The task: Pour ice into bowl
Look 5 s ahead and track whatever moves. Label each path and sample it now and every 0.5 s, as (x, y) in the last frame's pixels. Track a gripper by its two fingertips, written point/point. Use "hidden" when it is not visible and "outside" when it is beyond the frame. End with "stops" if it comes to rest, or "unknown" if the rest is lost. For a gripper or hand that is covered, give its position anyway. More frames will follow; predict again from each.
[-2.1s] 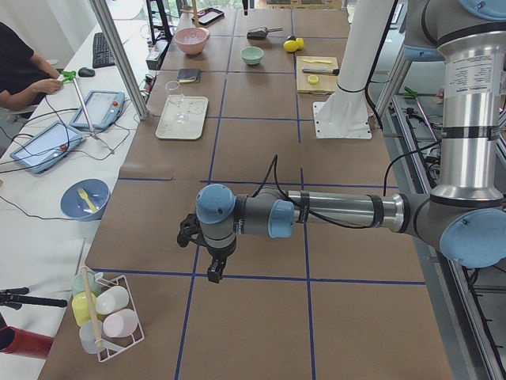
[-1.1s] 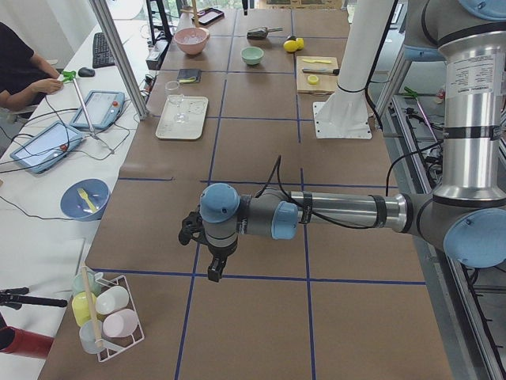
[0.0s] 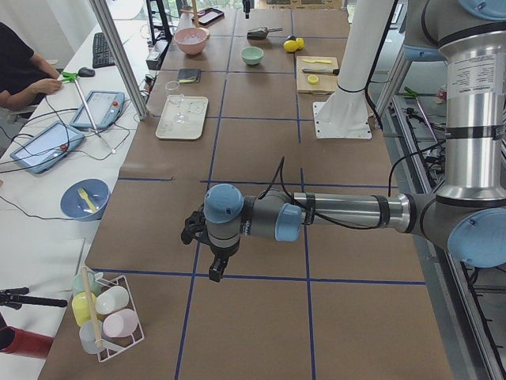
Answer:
green bowl: (252, 55) (252, 55) (252, 55) (252, 55) (252, 55) (251, 54) (251, 57) (253, 79) (255, 102) (257, 118) (258, 121)
robot's left gripper: (219, 276)/(231, 249) (217, 274)/(229, 248) (216, 274)/(229, 248) (216, 273)/(229, 247) (216, 273)/(229, 247) (215, 272)/(229, 246) (215, 271)/(228, 245) (212, 266)/(226, 241) (211, 260)/(226, 235) stops
robot's right gripper: (247, 19)/(245, 13) (247, 22)/(245, 17) (247, 38)/(246, 33) (249, 52)/(249, 46) (251, 55)/(252, 50) (254, 52)/(254, 52) (249, 53)/(249, 53) (248, 72)/(248, 72) (256, 100)/(256, 99) (262, 115)/(262, 115) (264, 118)/(264, 118)

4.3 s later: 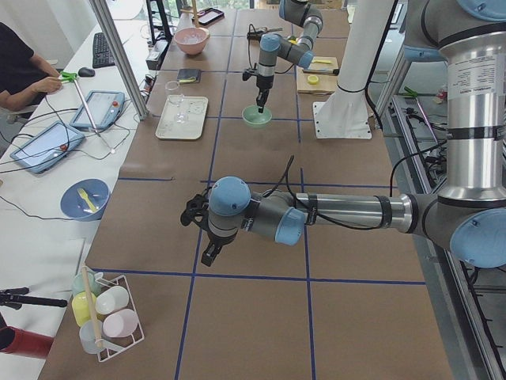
robot's left gripper: (211, 259)/(226, 235) (211, 259)/(226, 235) (211, 260)/(226, 236) (207, 256)/(224, 232) (203, 236)/(218, 214) (221, 225)/(230, 204) (238, 225)/(245, 203) (245, 219)/(250, 197) (252, 213)/(256, 193) (261, 214)/(265, 194) (265, 218)/(267, 199)
robot's right gripper: (260, 112)/(260, 112) (263, 118)/(264, 117) (263, 119)/(264, 117) (260, 117)/(264, 112) (248, 86)/(254, 81) (241, 70)/(247, 65) stops

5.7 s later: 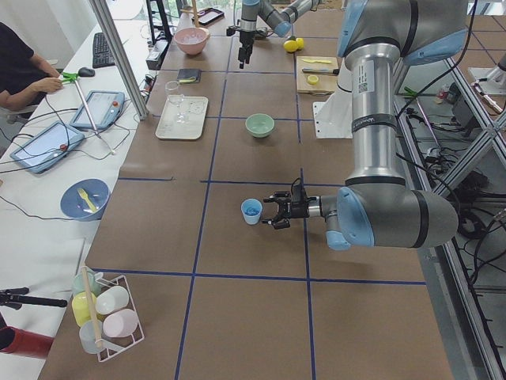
light blue cup: (251, 211) (251, 211) (251, 212) (250, 212) (250, 212) (249, 212) (248, 212) (244, 200) (245, 171) (245, 142) (246, 132)
robot's left gripper: (261, 220)/(263, 201) (261, 221)/(263, 202) (257, 224)/(258, 205) (254, 228)/(255, 209) (249, 225)/(249, 206) (245, 227)/(245, 208) (243, 224)/(244, 209) (238, 207)/(240, 194) (233, 172)/(239, 162) (235, 148)/(243, 140) (237, 132)/(245, 126)

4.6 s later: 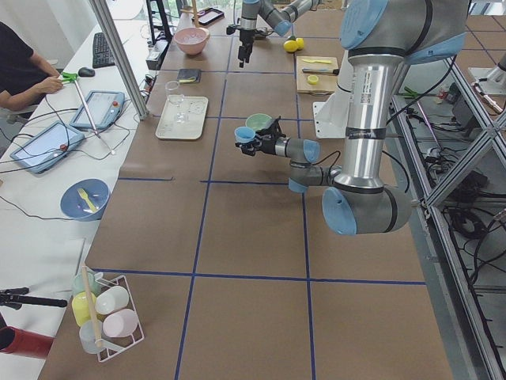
light blue cup: (245, 136) (246, 131) (249, 127) (255, 124) (256, 124) (257, 123) (258, 122) (257, 119) (258, 120) stops
robot's left gripper: (236, 144)/(244, 136) (237, 130)/(245, 125) (240, 129)/(249, 130) (248, 124)/(256, 128) (249, 120)/(257, 128) (250, 118)/(257, 129) stops

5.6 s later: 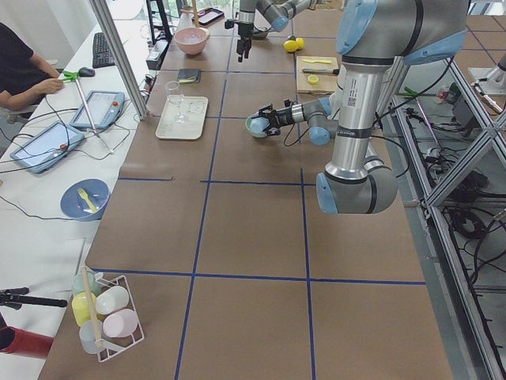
light blue cup: (259, 125) (259, 137) (260, 155) (260, 175) (259, 197) (256, 208) (251, 209) (247, 210) (245, 210) stops
robot's left gripper: (252, 118)/(256, 131) (251, 133)/(256, 142) (251, 154)/(255, 156) (253, 179)/(256, 173) (255, 213)/(256, 200) (252, 217)/(254, 203) (247, 220)/(249, 207) (241, 221)/(242, 208) (238, 221)/(239, 208) stops
robot's right gripper: (240, 63)/(246, 59) (240, 61)/(246, 58) (240, 60)/(245, 56) (237, 54)/(243, 50) stops

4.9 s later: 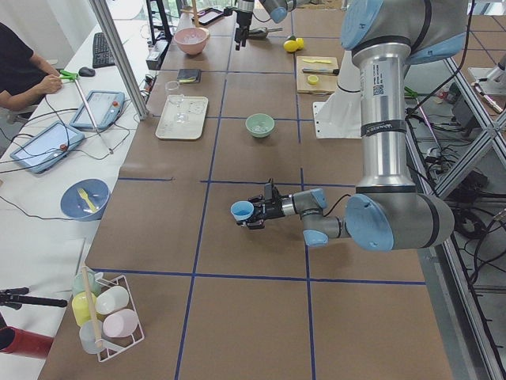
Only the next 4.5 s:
robot's left gripper: (237, 223)/(238, 209) (239, 225)/(241, 208) (240, 216)/(245, 199) (242, 220)/(248, 203) (248, 228)/(256, 211) (262, 235)/(271, 218) (278, 244)/(289, 226) (265, 257)/(278, 240) (223, 265)/(238, 247) (203, 269)/(216, 247)
robot's right gripper: (237, 51)/(243, 48) (238, 50)/(243, 47) (238, 51)/(244, 48) (238, 50)/(244, 47) (239, 49)/(245, 47) (240, 51)/(246, 48) (244, 57)/(250, 55) (252, 71)/(258, 68) (267, 91)/(271, 85) (266, 112)/(270, 104)

